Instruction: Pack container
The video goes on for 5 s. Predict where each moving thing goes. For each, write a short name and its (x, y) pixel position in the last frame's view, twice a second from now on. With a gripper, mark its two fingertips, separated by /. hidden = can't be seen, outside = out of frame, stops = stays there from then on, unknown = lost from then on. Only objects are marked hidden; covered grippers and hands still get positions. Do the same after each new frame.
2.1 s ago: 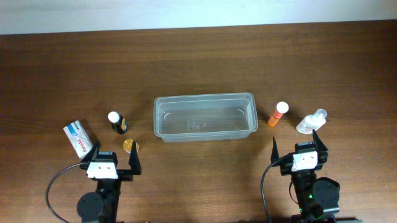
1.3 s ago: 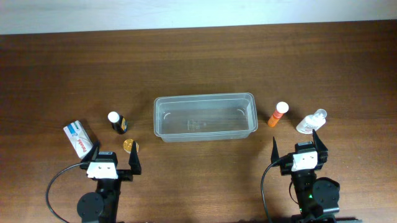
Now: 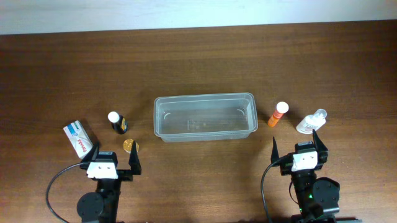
orange tube with white cap: (278, 115) (278, 115) (278, 115) (278, 115) (278, 115) (278, 115) (278, 115) (278, 115) (278, 114) (274, 107) (253, 99)
robot's left gripper: (100, 142)/(133, 143) (100, 142)/(133, 143) (94, 137)/(129, 138) (85, 109)/(121, 107) (92, 105)/(124, 100) stops
robot's right gripper: (275, 138)/(308, 132) (275, 138)/(308, 132) (280, 132)/(314, 128) (279, 95)/(315, 92) (264, 95)/(294, 94) (260, 105)/(290, 106) (264, 112)/(290, 116) (271, 111)/(283, 113) (274, 112)/(281, 113) (279, 99)/(286, 100) (246, 96)/(253, 94)

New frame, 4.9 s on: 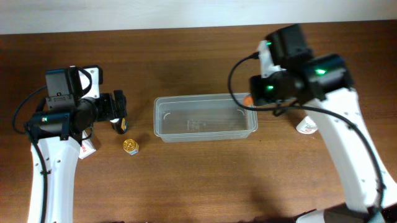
orange tube with white cap: (256, 96) (241, 110) stops
white bottle with clear cap: (311, 122) (311, 122) (311, 122) (311, 122) (311, 122) (311, 122) (311, 122) (311, 122) (310, 124) (288, 117) (254, 120)
robot's right gripper: (254, 93)/(261, 92) (238, 107)/(244, 106) (233, 108)/(251, 104) (254, 80)/(286, 79) (302, 102)/(334, 113) (301, 113)/(325, 123) (305, 112)/(322, 118) (306, 114)/(319, 119) (310, 116)/(316, 118) (293, 112)/(299, 113) (254, 118)/(260, 117)

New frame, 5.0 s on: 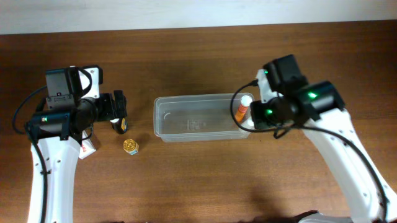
white bottle with clear cap: (254, 120) (246, 126) (241, 126) (239, 128) stops
dark bottle with white cap: (118, 123) (118, 123) (118, 123) (118, 123) (118, 123) (118, 123) (118, 123) (118, 123) (118, 108) (130, 95) (195, 105)
robot's left gripper: (92, 105)/(125, 101) (92, 105)/(125, 101) (92, 105)/(125, 101) (92, 105)/(125, 101) (92, 105)/(125, 101) (85, 102)/(119, 97) (101, 115)/(129, 111) (112, 119)/(122, 117) (113, 120)/(121, 118) (127, 80)/(137, 80) (200, 94)/(209, 96)
robot's right gripper: (254, 118)/(260, 117) (244, 119)/(249, 118) (240, 120)/(252, 117) (240, 120)/(253, 117) (266, 94)/(301, 93) (296, 108)/(328, 119) (292, 111)/(325, 121) stops

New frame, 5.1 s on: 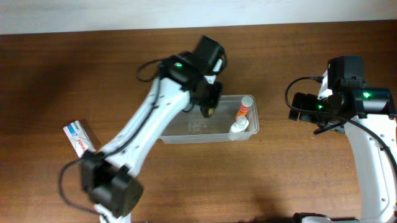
dark bottle with white cap: (208, 107) (219, 122) (221, 122) (219, 121) (220, 123) stops
robot's left gripper: (206, 100)/(214, 101) (221, 114)/(229, 117) (203, 110)/(225, 117) (110, 92)/(144, 89) (118, 130)/(147, 125) (123, 157)/(149, 150) (128, 151)/(142, 147) (128, 146)/(139, 143) (126, 148)/(137, 144) (151, 105)/(164, 104) (195, 120)/(207, 122)

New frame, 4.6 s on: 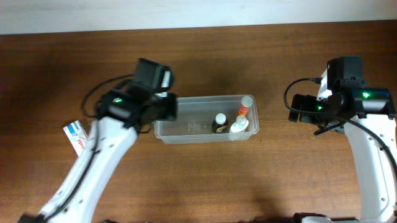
white Panadol box: (79, 139) (79, 139) (79, 139) (79, 139) (79, 140) (78, 141) (114, 131) (151, 122) (180, 116) (180, 121) (180, 121)
robot's left gripper: (163, 107)/(176, 107) (197, 123)/(208, 125) (172, 104)/(198, 108) (40, 112)/(73, 92) (65, 153)/(89, 133) (77, 147)/(85, 141) (85, 120)/(94, 115) (161, 83)/(170, 89) (176, 111)/(186, 124) (158, 68)/(181, 83) (65, 66)/(103, 60)
robot's right gripper: (292, 113)/(324, 121) (292, 113)/(324, 121) (292, 113)/(324, 121) (292, 113)/(324, 121) (292, 113)/(324, 121) (292, 113)/(324, 121) (292, 113)/(324, 121) (292, 113)/(324, 120) (292, 113)/(324, 120) (292, 109)/(324, 115) (288, 82)/(321, 83)

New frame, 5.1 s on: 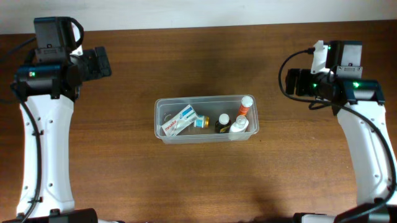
robot's left gripper: (65, 68)/(102, 61) (63, 83)/(102, 75) (62, 142)/(105, 135) (79, 177)/(119, 172) (79, 177)/(119, 172) (79, 177)/(119, 172) (79, 177)/(119, 172) (80, 177)/(119, 172) (80, 177)/(119, 172) (79, 173)/(118, 168) (92, 147)/(126, 143)
robot's right gripper: (287, 79)/(319, 79) (294, 86)/(328, 86) (303, 139)/(343, 138) (295, 165)/(332, 164) (295, 167)/(331, 167) (293, 167)/(330, 165) (279, 136)/(314, 129) (275, 138)/(308, 131) stops

